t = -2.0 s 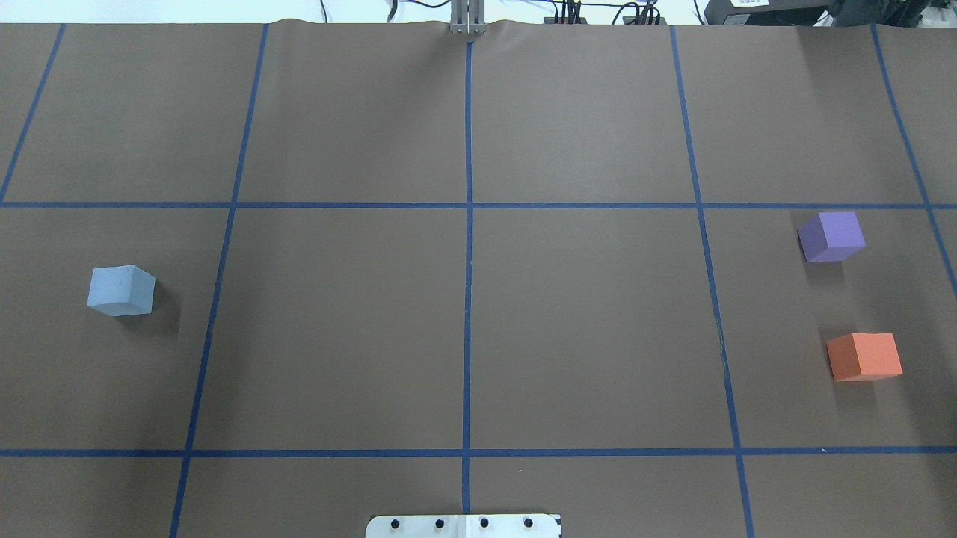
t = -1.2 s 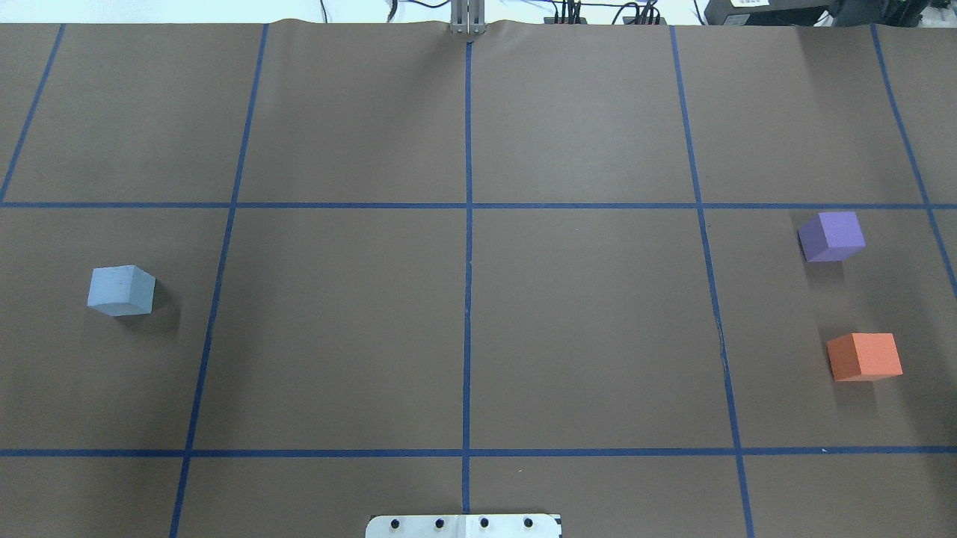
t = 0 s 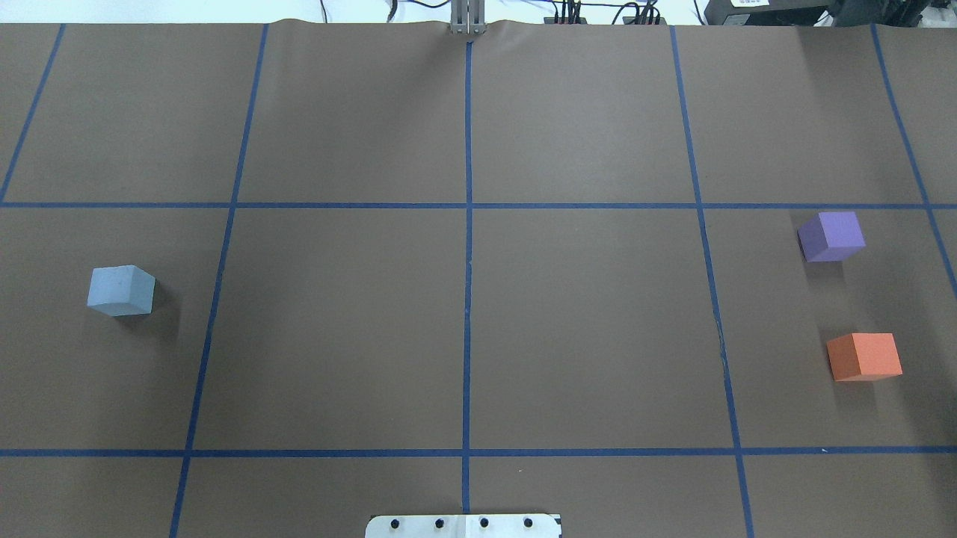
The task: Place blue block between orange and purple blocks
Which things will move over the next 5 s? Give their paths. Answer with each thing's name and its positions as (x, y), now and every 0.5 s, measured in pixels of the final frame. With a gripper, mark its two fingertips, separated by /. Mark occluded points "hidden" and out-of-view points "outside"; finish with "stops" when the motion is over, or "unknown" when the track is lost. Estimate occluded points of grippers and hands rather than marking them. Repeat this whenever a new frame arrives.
light blue block: (121, 290) (121, 290) (121, 290) (121, 291) (128, 288) (230, 274) (367, 256) (469, 251) (497, 255) (480, 258) (476, 259)
robot's left gripper: outside/(32, 208) (50, 245)/(107, 247) (86, 282)/(142, 281) (87, 293)/(144, 293) (108, 290)/(147, 291) (175, 249)/(211, 251) (325, 229)/(367, 229) (480, 253)/(518, 252) (478, 247)/(513, 248) (456, 258)/(498, 259) (437, 218)/(495, 219)

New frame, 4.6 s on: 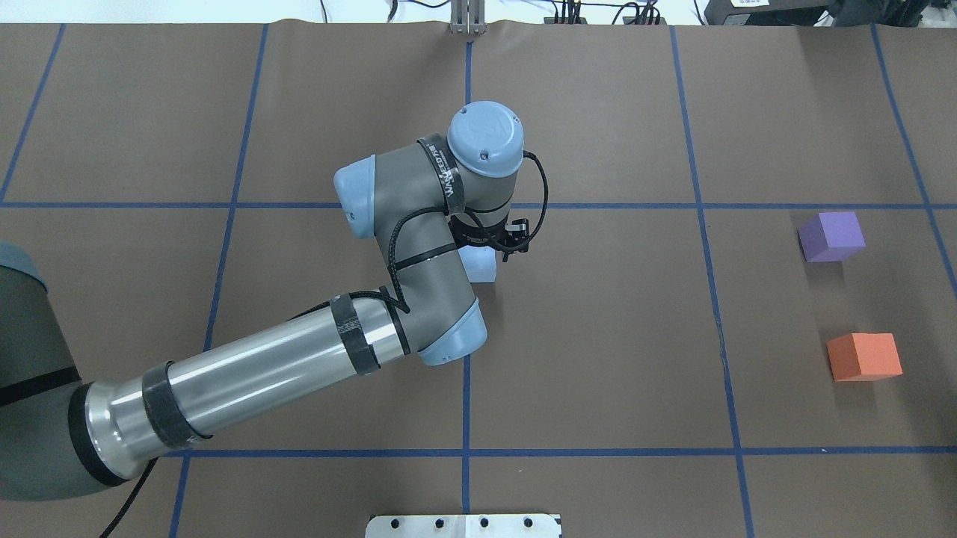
light blue block: (476, 259) (476, 259) (476, 259) (476, 259) (476, 259) (476, 259) (476, 259) (476, 259) (477, 259) (530, 233) (595, 201)
robot's left gripper: (451, 255)/(500, 256) (422, 196)/(482, 197) (279, 105)/(343, 109) (120, 99)/(186, 106) outside/(21, 138) outside outside outside outside outside outside
robot's right gripper: outside outside outside (939, 137)/outside (738, 134)/(791, 125) (535, 183)/(597, 175) (451, 227)/(509, 220) (451, 250)/(505, 244) (456, 268)/(506, 261) (468, 257)/(502, 253) (559, 214)/(594, 210)

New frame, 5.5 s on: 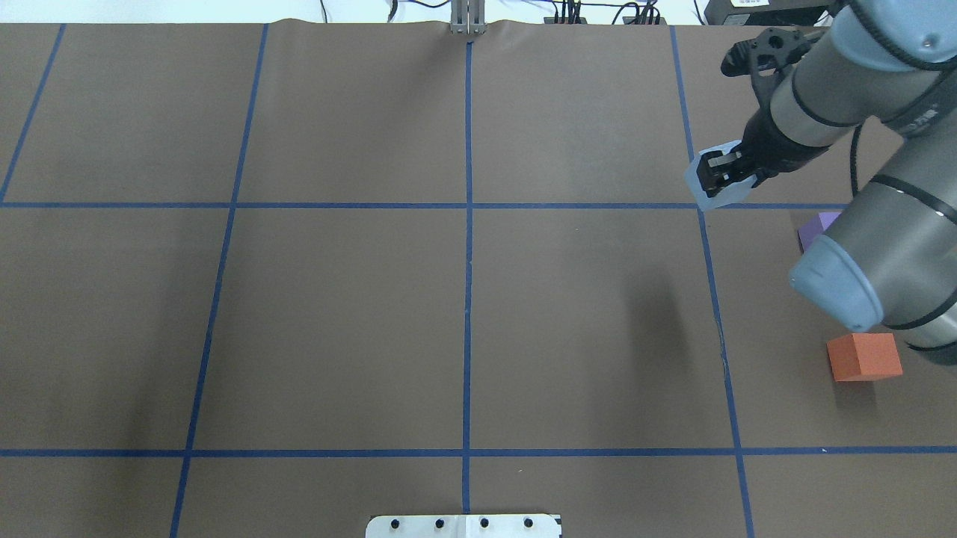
light blue block: (722, 175) (868, 220) (865, 251) (853, 278) (848, 292) (844, 300) stops
robot's right gripper: (707, 192)/(745, 183) (860, 232)/(899, 223) (864, 263)/(901, 264) (841, 291)/(877, 292) (835, 304)/(872, 305) (824, 305)/(883, 306) (841, 287)/(901, 286) outside outside outside outside

